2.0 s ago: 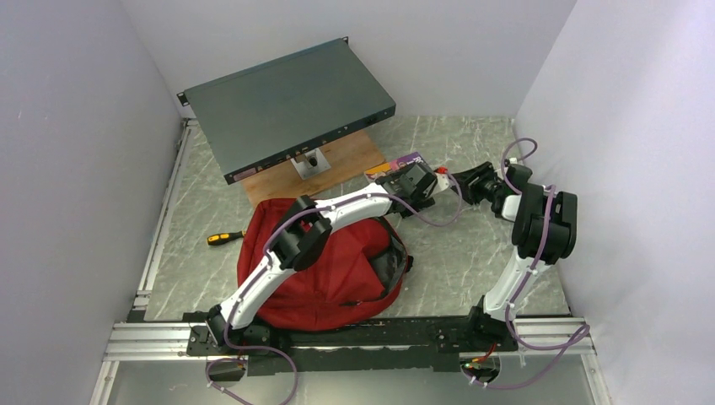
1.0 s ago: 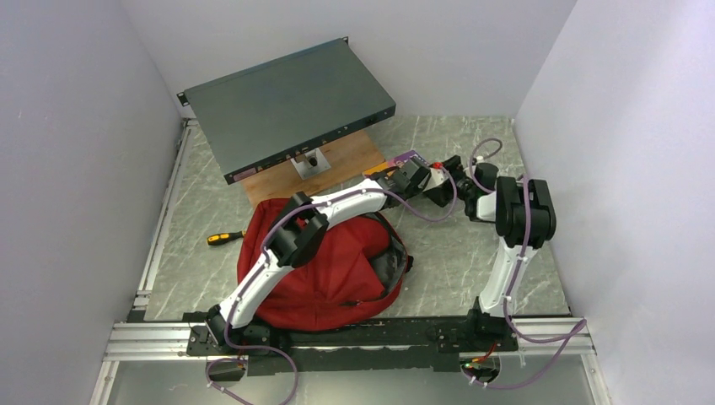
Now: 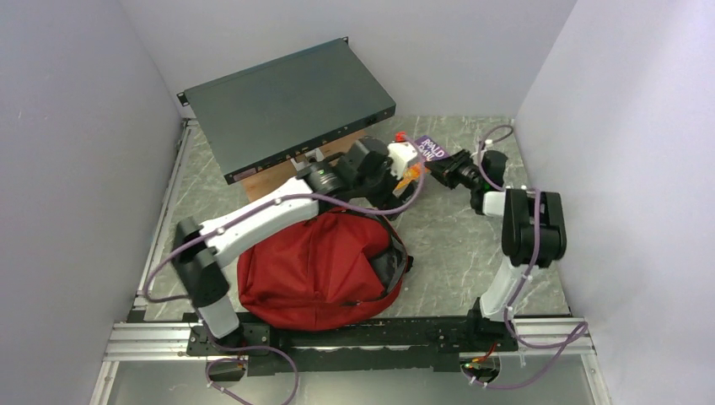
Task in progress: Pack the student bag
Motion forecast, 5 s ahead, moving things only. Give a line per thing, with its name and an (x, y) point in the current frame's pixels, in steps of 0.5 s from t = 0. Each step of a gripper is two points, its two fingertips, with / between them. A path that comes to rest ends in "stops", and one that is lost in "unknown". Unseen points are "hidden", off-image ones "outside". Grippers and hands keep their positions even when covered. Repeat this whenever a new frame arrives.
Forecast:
purple and orange Roald Dahl book: (414, 163) (415, 169) (393, 181) (363, 186) (340, 189) (325, 196) (310, 202) (330, 220) (346, 226) (372, 220) (426, 204)
left gripper: (410, 195)/(393, 210) (365, 217)/(344, 235) (338, 215)/(321, 230) (335, 213)/(327, 220) (331, 211)/(326, 217) (321, 217)/(316, 223) (309, 223)/(305, 229) (324, 239)/(319, 244) (337, 243)/(333, 247) (350, 239)/(344, 246) (372, 244)/(357, 255)
right gripper: (426, 163)/(429, 169) (427, 170)/(430, 176) (410, 182)/(414, 187) (385, 185)/(388, 190) (364, 190)/(369, 196) (353, 206)/(361, 213) (355, 212)/(378, 227) (371, 197)/(370, 214) (365, 226)/(369, 231) (382, 227)/(387, 231) (429, 213)/(435, 220)

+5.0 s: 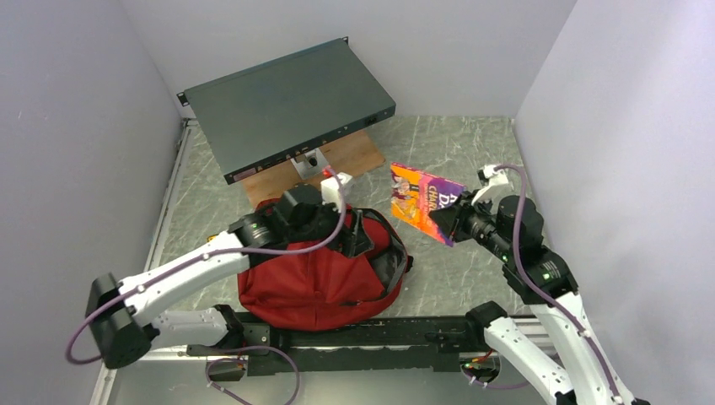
purple and orange Roald Dahl book: (426, 204) (434, 217) (412, 242) (386, 242) (354, 244) hidden hidden (331, 245) (331, 242) (329, 237) (344, 236)
left gripper: (372, 244)/(356, 255) (378, 239)/(367, 246) (356, 233)/(350, 240) (348, 232)/(344, 239) (342, 231)/(338, 238) (339, 231)/(335, 238) (338, 232)/(333, 239) (337, 233)/(332, 239) (333, 233)/(328, 240) (322, 234)/(317, 240) (313, 232)/(309, 238)
right gripper: (429, 213)/(435, 219) (438, 227)/(443, 233) (418, 249)/(424, 254) (388, 247)/(393, 252) (365, 239)/(368, 245) (353, 235)/(356, 243) (351, 236)/(353, 247) (351, 235)/(353, 250) (355, 237)/(355, 252) (349, 249)/(353, 254) (361, 247)/(365, 251)

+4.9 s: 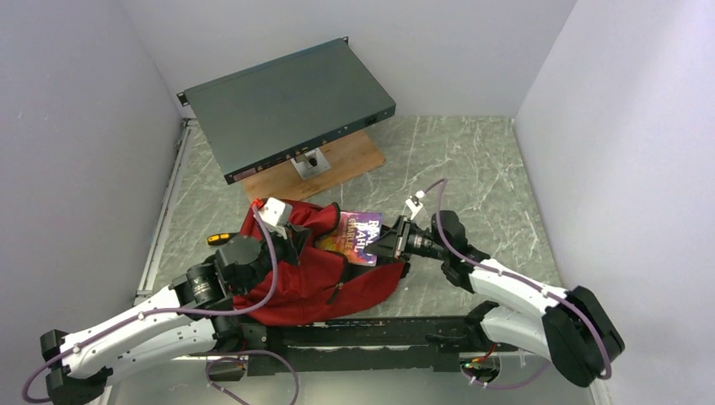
purple and orange Roald Dahl book: (347, 236) (332, 235) (322, 238) (322, 240) (327, 248) (329, 251) stops
left gripper: (311, 232)/(306, 238) (324, 231)/(319, 238) (322, 231)/(318, 237) (321, 231)/(316, 238) (333, 237)/(329, 244) (338, 239)/(334, 246) (338, 237)/(334, 244) (338, 236)/(334, 243) (338, 236)/(334, 243) (337, 240)/(331, 249) (333, 257)/(318, 275)
right gripper: (364, 247)/(369, 252) (347, 245)/(351, 251) (345, 240)/(346, 251) (351, 231)/(350, 254) (371, 234)/(368, 261) (357, 280)/(351, 302) (358, 291)/(351, 300) (348, 297)/(342, 303) (341, 300)/(336, 307) (340, 298)/(336, 305) (347, 296)/(344, 301)

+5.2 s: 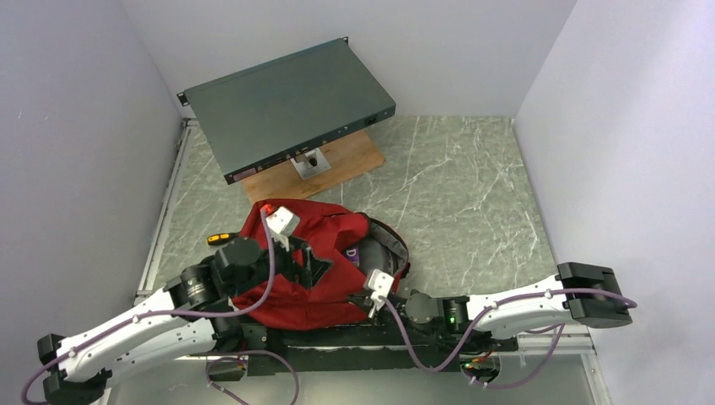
left gripper: (332, 263)/(313, 284) (340, 301)/(317, 313) (341, 293)/(321, 311) (339, 290)/(325, 301) (338, 288)/(330, 295) (345, 293)/(331, 306) (357, 289)/(341, 300) (357, 290)/(343, 300) (357, 292)/(346, 301) (359, 290)/(349, 299) (369, 280)/(352, 291)
right gripper: (350, 295)/(347, 300) (349, 290)/(346, 294) (351, 285)/(349, 290) (360, 277)/(358, 281) (368, 268)/(366, 273) (373, 261)/(371, 265) (372, 261)/(370, 265) (381, 253)/(379, 258) (390, 245)/(388, 250) (394, 237)/(393, 242) (391, 229)/(390, 234)

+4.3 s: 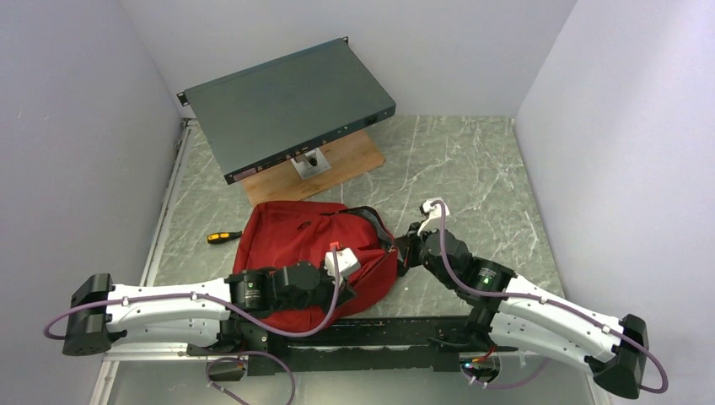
left gripper: (356, 293)/(347, 301) (366, 283)/(351, 293) (375, 273)/(355, 286) (382, 252)/(361, 269) (391, 237)/(375, 252) (390, 229)/(381, 239) (392, 220)/(385, 228) (394, 218)/(388, 226) (388, 219)/(382, 225) (369, 216)/(363, 220) (348, 213)/(341, 216)
right gripper: (395, 239)/(394, 245) (392, 231)/(391, 236) (388, 223)/(387, 228) (386, 219)/(385, 224) (385, 219)/(384, 224) (382, 217)/(382, 223) (391, 220)/(395, 232) (393, 229)/(396, 243) (394, 235)/(396, 244) (402, 241)/(403, 246) (408, 242)/(409, 247)

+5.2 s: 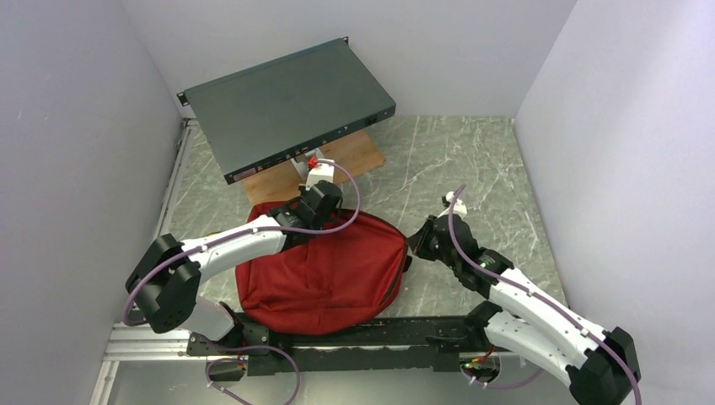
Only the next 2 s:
left gripper: (340, 213)/(333, 216) (333, 214)/(320, 230) (326, 215)/(306, 244) (260, 204)/(266, 227) (182, 190)/(222, 202)
right gripper: (408, 239)/(409, 244) (422, 222)/(426, 229) (437, 204)/(442, 214) (453, 202)/(466, 215) (492, 197)/(510, 212)

